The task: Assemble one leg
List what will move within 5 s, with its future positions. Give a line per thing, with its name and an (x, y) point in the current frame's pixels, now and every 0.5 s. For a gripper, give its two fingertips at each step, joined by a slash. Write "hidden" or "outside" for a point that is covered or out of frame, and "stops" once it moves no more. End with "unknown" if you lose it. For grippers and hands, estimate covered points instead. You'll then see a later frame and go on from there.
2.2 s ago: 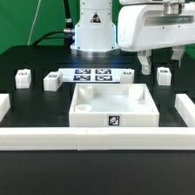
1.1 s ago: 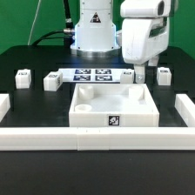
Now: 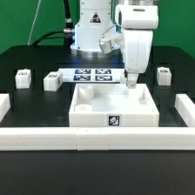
white square tabletop: (113, 106) (113, 106) (113, 106) (114, 106) (115, 106) (121, 107) (144, 112) (145, 113) stops
gripper: (131, 87)/(128, 78) (118, 92)/(115, 82) (116, 98)/(113, 86) (115, 94)/(114, 89) (115, 92)/(115, 91) (123, 93)/(123, 92) (140, 98)/(140, 97) (141, 100)/(141, 99) (142, 102)/(140, 97) (143, 106)/(139, 94) (143, 104)/(139, 92)

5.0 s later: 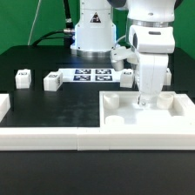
gripper: (143, 104)/(139, 92) (147, 74)/(146, 66) (143, 75)/(148, 67) (137, 72)/(161, 68) (143, 70)/(170, 69) (155, 68)/(180, 67) (150, 72)/(176, 71) (151, 66)/(176, 66) (151, 68)/(176, 68) (147, 73)/(171, 74) (150, 74)/(171, 75)

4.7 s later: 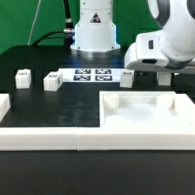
white table leg with marker tags: (164, 76) (161, 76) (161, 76) (161, 59) (164, 54) (164, 49) (166, 51) (165, 53) (165, 54) (183, 66) (184, 75)
gripper: (147, 74)/(170, 75) (153, 74)/(167, 75) (155, 74)/(166, 74) (155, 58)/(166, 58) (157, 52)/(169, 51) (158, 50)/(170, 49) (159, 50)/(171, 49) (156, 51)/(169, 49) (156, 52)/(169, 51) (173, 65)/(188, 63) (172, 65)/(187, 64)

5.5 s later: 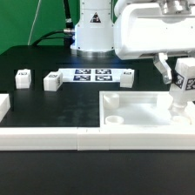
white table leg with marker tags: (185, 83) (185, 101) (185, 101) (182, 102) stops
gripper: (174, 80)/(190, 79) (175, 98)/(190, 96) (175, 98)/(190, 97) (167, 99)/outside (166, 99)/outside (169, 88)/outside (165, 94)/outside (169, 94)/outside (175, 93)/(191, 89) (173, 93)/(190, 91) (176, 92)/(193, 94)

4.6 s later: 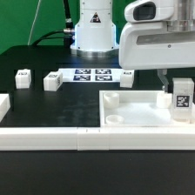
gripper: (173, 93)/(191, 92) (178, 91)/(193, 94) (180, 91)/(193, 94) (170, 92)/outside (168, 97)/outside (173, 98)/outside (178, 97)/(193, 95) (174, 96)/(193, 97) (176, 96)/(190, 99) (178, 95)/(191, 100) (168, 95)/outside

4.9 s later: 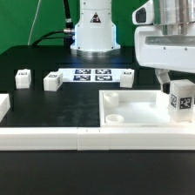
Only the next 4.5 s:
gripper: (170, 94)/outside (170, 96)/outside (168, 100)/outside (177, 98)/(193, 96) (172, 98)/(191, 97) (169, 97)/(185, 99) (171, 96)/(180, 99) (167, 94)/(185, 101) (158, 95)/outside (162, 98)/outside

